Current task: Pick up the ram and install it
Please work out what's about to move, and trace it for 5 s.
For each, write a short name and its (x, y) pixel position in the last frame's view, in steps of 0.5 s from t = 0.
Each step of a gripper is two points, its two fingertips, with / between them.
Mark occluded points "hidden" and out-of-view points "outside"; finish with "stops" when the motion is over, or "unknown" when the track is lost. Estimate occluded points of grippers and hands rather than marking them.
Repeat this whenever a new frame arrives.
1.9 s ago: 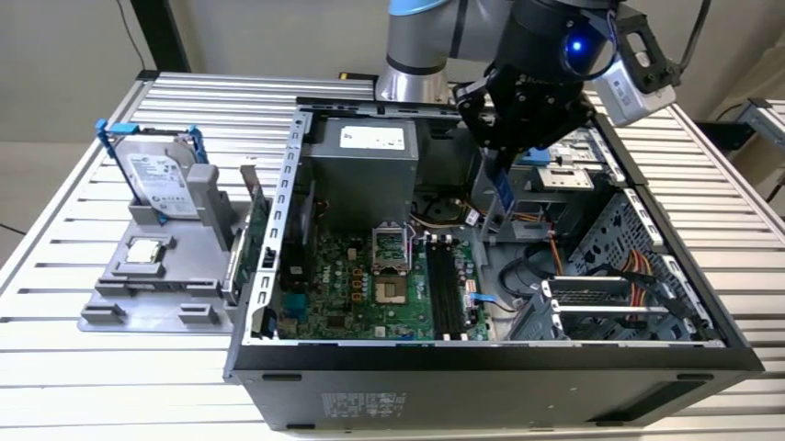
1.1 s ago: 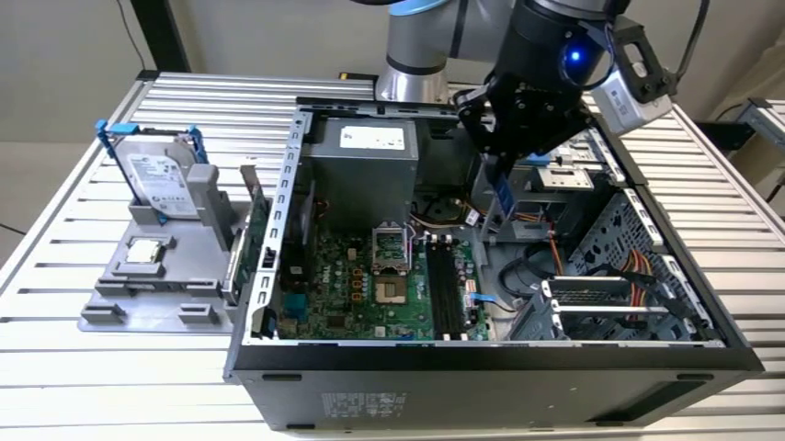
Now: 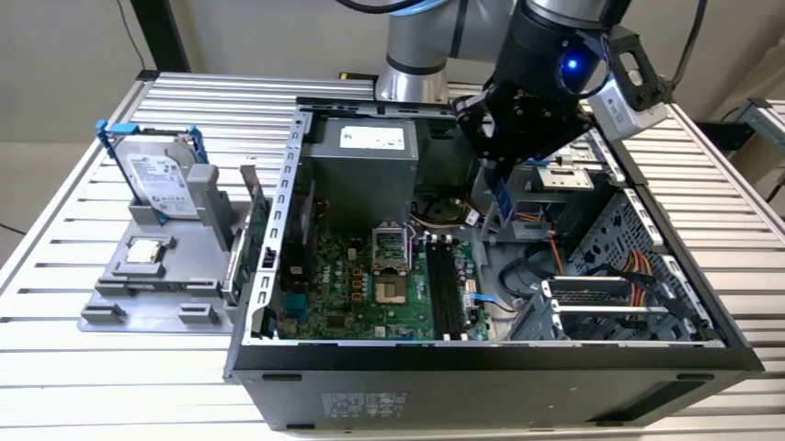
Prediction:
blue RAM stick: (502, 201) (501, 202) (500, 203) (500, 205) (499, 206) (498, 208) (496, 210) (495, 212) (494, 215) (493, 217) (491, 221)
gripper: (494, 182)/(494, 182) (493, 184)/(493, 184) (493, 184)/(493, 184) (493, 185)/(493, 185) (492, 188)/(492, 188) (490, 191)/(490, 191) (490, 193)/(490, 193) (489, 196)/(489, 196) (488, 197)/(488, 197) (486, 201)/(486, 201) (485, 204)/(485, 204)

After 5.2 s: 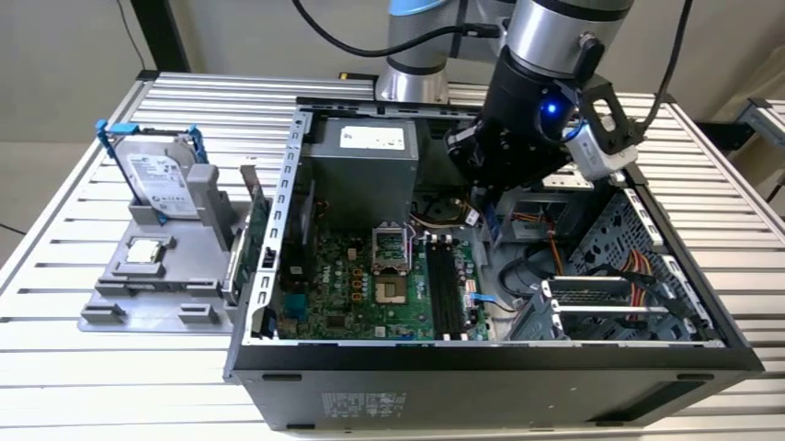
blue RAM stick: (491, 222) (489, 225) (489, 227) (488, 231) (486, 238) (484, 245) (483, 251) (481, 258) (479, 264) (477, 271) (475, 277)
gripper: (485, 206)/(485, 206) (484, 211)/(484, 211) (484, 212)/(484, 212) (483, 214)/(483, 214) (482, 220)/(482, 220) (482, 228)/(482, 228) (480, 236)/(480, 236) (479, 243)/(479, 243) (477, 251)/(477, 251) (475, 258)/(475, 258) (474, 263)/(474, 263)

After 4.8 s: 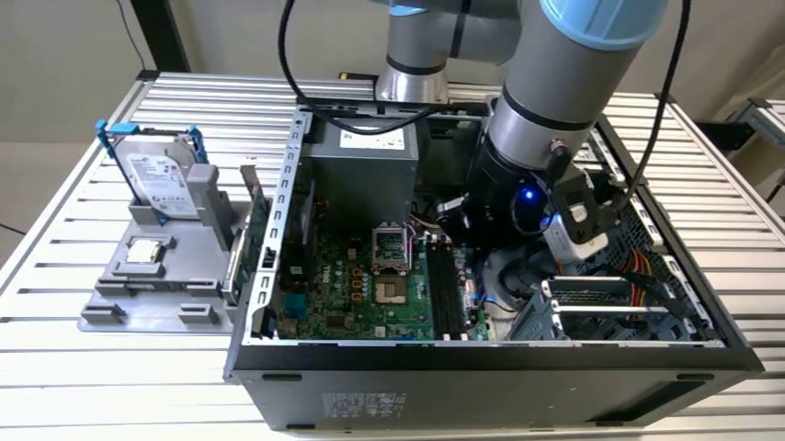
blue RAM stick: (476, 274) (473, 280) (471, 285) (469, 291) (467, 295) stops
gripper: (474, 261)/(474, 261) (473, 266)/(473, 266) (471, 270)/(471, 270) (469, 274)/(469, 274) (469, 280)/(469, 280) (464, 281)/(464, 281) stops

